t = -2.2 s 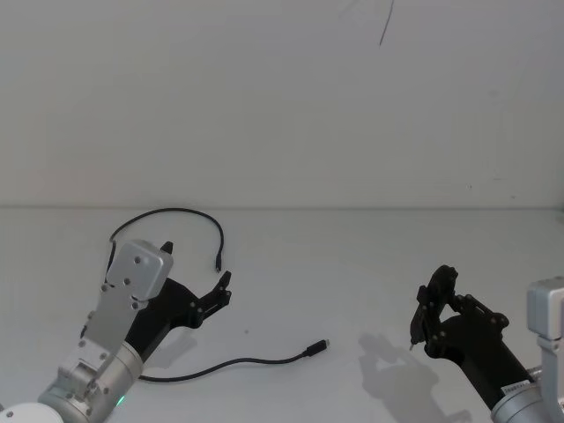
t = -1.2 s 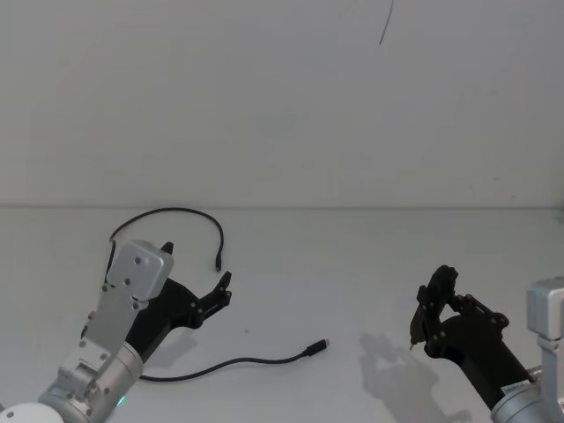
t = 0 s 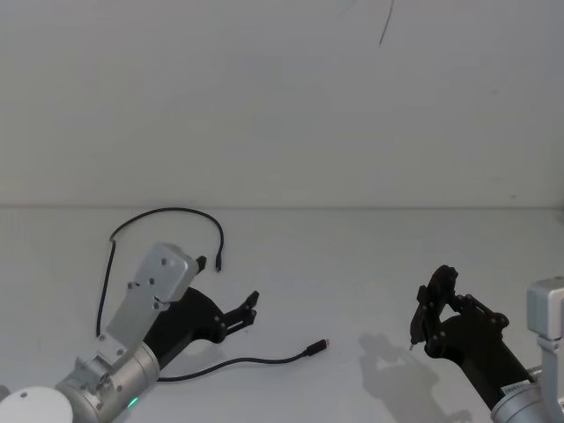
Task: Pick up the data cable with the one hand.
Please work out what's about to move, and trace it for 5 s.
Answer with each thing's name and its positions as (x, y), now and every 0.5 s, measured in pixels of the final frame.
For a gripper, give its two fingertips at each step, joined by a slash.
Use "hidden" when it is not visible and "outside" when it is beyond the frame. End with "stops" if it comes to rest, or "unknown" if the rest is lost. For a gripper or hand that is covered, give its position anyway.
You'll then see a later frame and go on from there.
robot's left gripper: (207, 260)/(256, 295) (238, 283)/(279, 323) (256, 287)/(291, 329) (252, 292)/(283, 337) (243, 310)/(269, 357) (235, 319)/(259, 366) (230, 322)/(254, 368) (232, 328)/(255, 372) (237, 329)/(260, 373) (238, 330)/(262, 374) (245, 336)/(265, 375)

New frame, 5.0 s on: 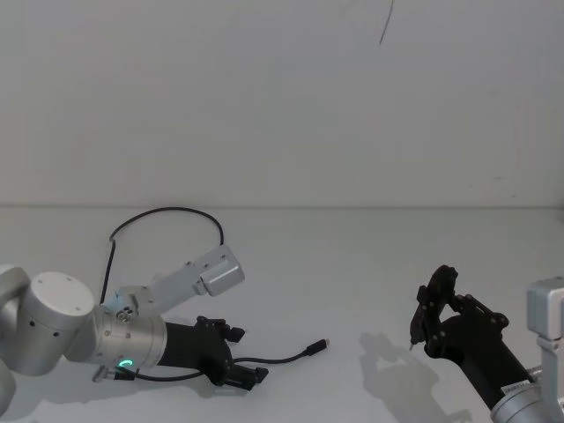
black data cable: (183, 305) (183, 304) (181, 303) (188, 305) (199, 310) (206, 311) stops
black voltage tester pen: (432, 304) (432, 304) (432, 304) (430, 292) (427, 275) (422, 277) (422, 279) (415, 280) (408, 281) (412, 281) (415, 281)
robot's left gripper: (245, 336)/(265, 375) (250, 346)/(260, 366) (252, 354)/(254, 358) (259, 357)/(261, 360) (278, 362)/(279, 366) stops
robot's right gripper: (424, 291)/(440, 287) (424, 291)/(440, 287) (424, 291)/(440, 287) (425, 282)/(441, 278) (420, 260)/(436, 257) (416, 264)/(431, 261) (418, 264)/(434, 262) (408, 265)/(423, 263) (403, 267)/(419, 265) (413, 266)/(428, 264) (412, 267)/(427, 266)

